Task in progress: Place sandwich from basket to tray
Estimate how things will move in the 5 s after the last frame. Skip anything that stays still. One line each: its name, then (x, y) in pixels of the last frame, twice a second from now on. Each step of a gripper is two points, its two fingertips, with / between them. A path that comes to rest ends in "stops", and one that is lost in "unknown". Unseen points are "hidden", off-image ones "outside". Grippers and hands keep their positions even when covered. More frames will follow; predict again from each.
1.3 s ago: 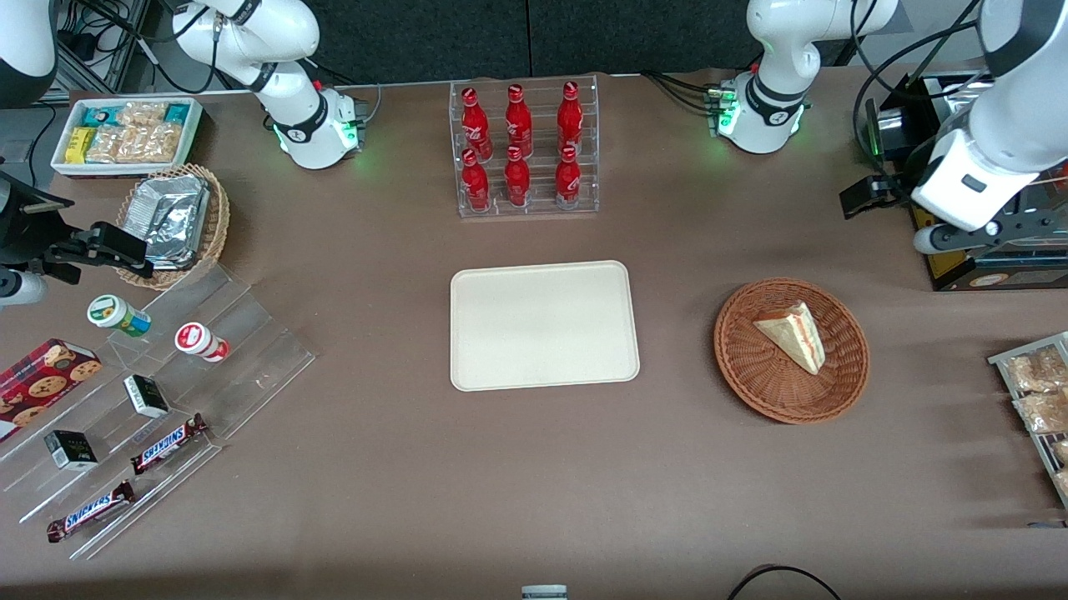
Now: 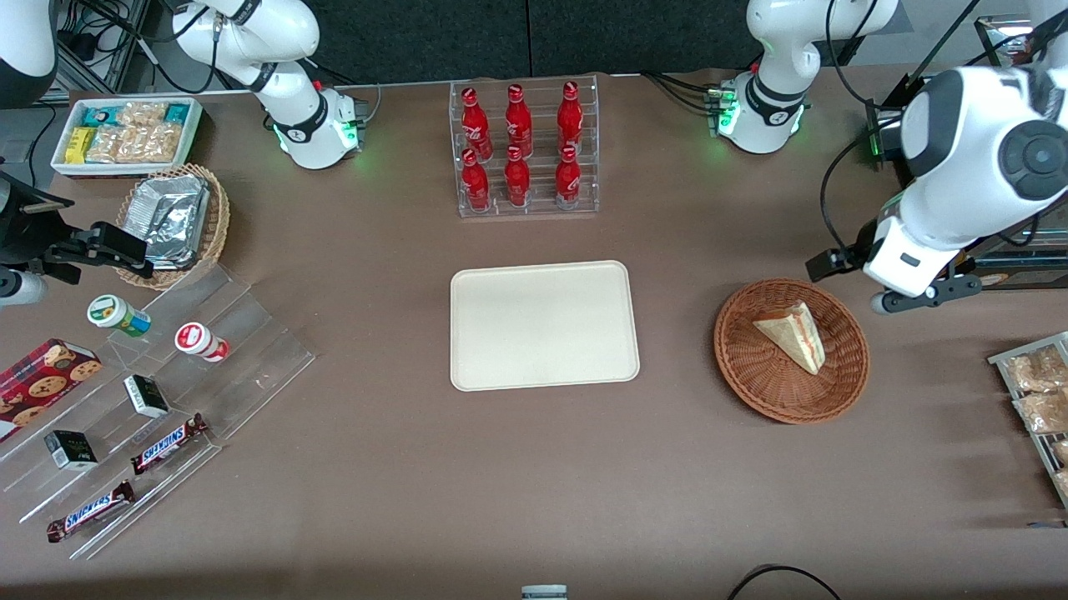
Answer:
triangular sandwich: (794, 335) (794, 335) (794, 335) (794, 335) (794, 335) (794, 335) (790, 335) (741, 333) (653, 330) (601, 327) (548, 325)
gripper: (814, 278)/(868, 265) (808, 308)/(850, 286) (802, 330)/(834, 302) (793, 339)/(819, 308) (783, 338)/(809, 307) (783, 329)/(794, 316) (789, 322)/(795, 315) (734, 314)/(743, 308) (637, 304)/(646, 301) (571, 305)/(581, 304) (541, 305)/(550, 304)

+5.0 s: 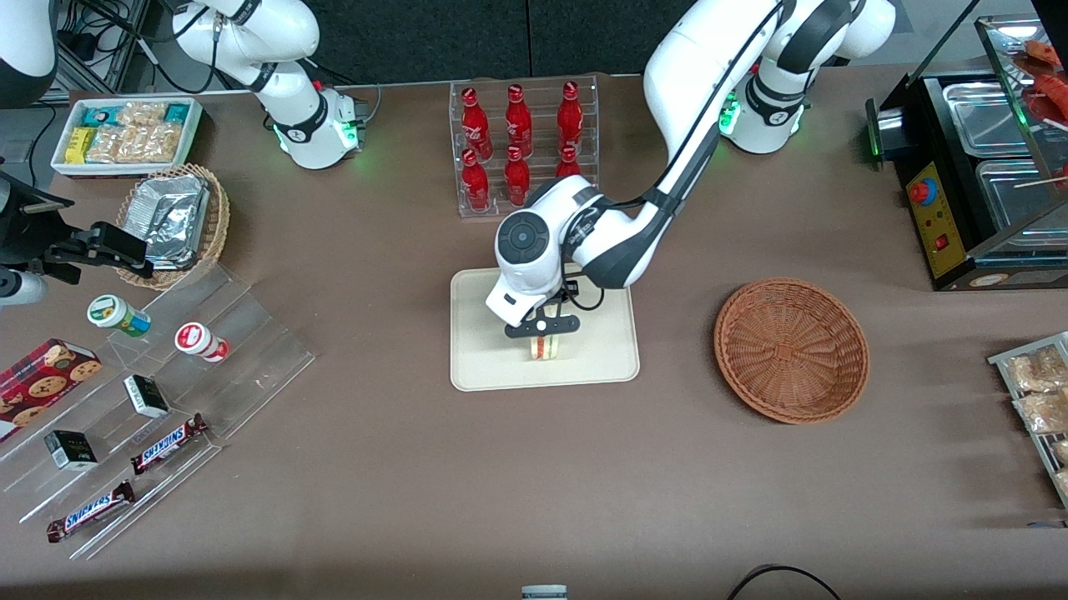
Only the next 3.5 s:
gripper: (541, 306)/(550, 305) (543, 307)/(551, 305) (535, 307)/(558, 304) (518, 311)/(562, 303) (563, 327)/(612, 311) (634, 353)/(685, 336) (707, 336)/(764, 323) (790, 289)/(851, 285)

